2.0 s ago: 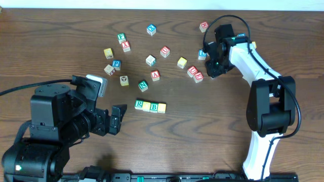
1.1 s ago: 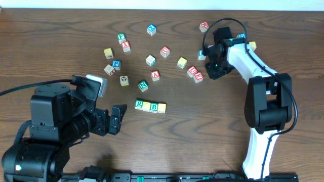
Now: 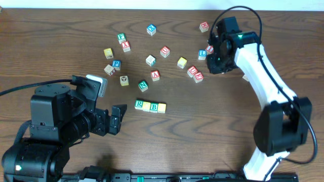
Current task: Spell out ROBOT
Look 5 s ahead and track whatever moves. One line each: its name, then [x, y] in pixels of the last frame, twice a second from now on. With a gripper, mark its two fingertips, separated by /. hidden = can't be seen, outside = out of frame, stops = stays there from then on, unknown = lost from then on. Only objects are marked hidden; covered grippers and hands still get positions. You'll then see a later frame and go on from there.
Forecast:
robot's right gripper: [212, 69]/[217, 68] [182, 83]/[187, 82] [173, 101]/[177, 100] [175, 113]/[179, 113] [170, 112]/[175, 112] [171, 110]/[175, 110] [171, 110]/[175, 110] [170, 110]/[175, 110] [171, 110]/[175, 110] [168, 109]/[177, 109] [168, 108]/[177, 109]

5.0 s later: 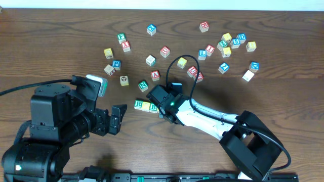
robot's right gripper: [168, 109]/[177, 109] [167, 103]/[177, 104] [171, 95]/[182, 96] [186, 101]/[190, 101] [186, 111]/[186, 111] [181, 112]/[181, 112] [174, 109]/[174, 109] [174, 109]/[176, 109] [187, 100]/[190, 100] [176, 81]/[203, 81] [191, 80]/[223, 75]

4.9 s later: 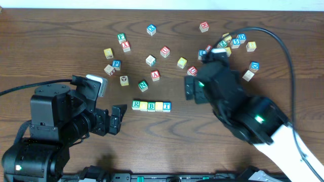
robot's left gripper: [96, 97]/[126, 107] [96, 97]/[126, 107] [94, 101]/[115, 104] [105, 102]/[118, 101] [109, 103]/[121, 101] [111, 101]/[122, 99] [117, 92]/[121, 92] [132, 92]/[135, 92] [133, 93]/[133, 93] [133, 95]/[134, 95] [132, 99]/[133, 99]
robot's right gripper: [186, 77]/[217, 74] [202, 91]/[234, 83] [201, 90]/[234, 82] [200, 88]/[233, 80] [200, 88]/[233, 79] [200, 87]/[233, 79] [200, 85]/[233, 77] stops

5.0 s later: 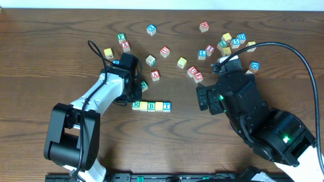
robot's left gripper: [132, 99]/[133, 99] [133, 98]/[134, 98] [134, 98]/[135, 98] [134, 99]/[135, 99] [136, 100]/[137, 100] [135, 97]/[136, 97] [122, 105]/[122, 105] [128, 107]/[129, 107] [132, 107]/[132, 107] [134, 106]/[135, 106] [136, 107]/[137, 107]

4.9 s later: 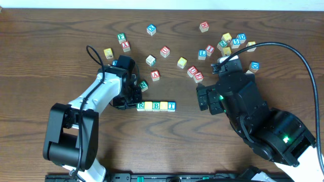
robot's left gripper: [135, 107]/[136, 106] [139, 107]/[140, 107] [138, 107]/[138, 107] [124, 106]/[125, 106] [102, 93]/[125, 90] [89, 93]/[117, 91] [88, 94]/[116, 92] [85, 123]/[113, 118] [72, 103]/[99, 103] [61, 97]/[87, 98] [71, 99]/[94, 94]

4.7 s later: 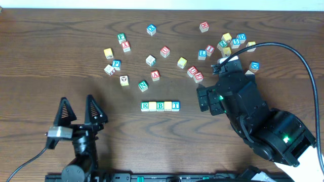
robot's left gripper: [64, 98]/[88, 96] [80, 107]/[102, 99] stops
robot's right gripper: [201, 86]/[234, 77] [201, 86]/[234, 77] [201, 86]/[234, 78] [201, 86]/[234, 78] [199, 78]/[232, 69] [205, 91]/[235, 75] [226, 99]/[258, 88] [222, 107]/[250, 96] [229, 106]/[257, 101] [231, 104]/[259, 102] [231, 104]/[259, 102]

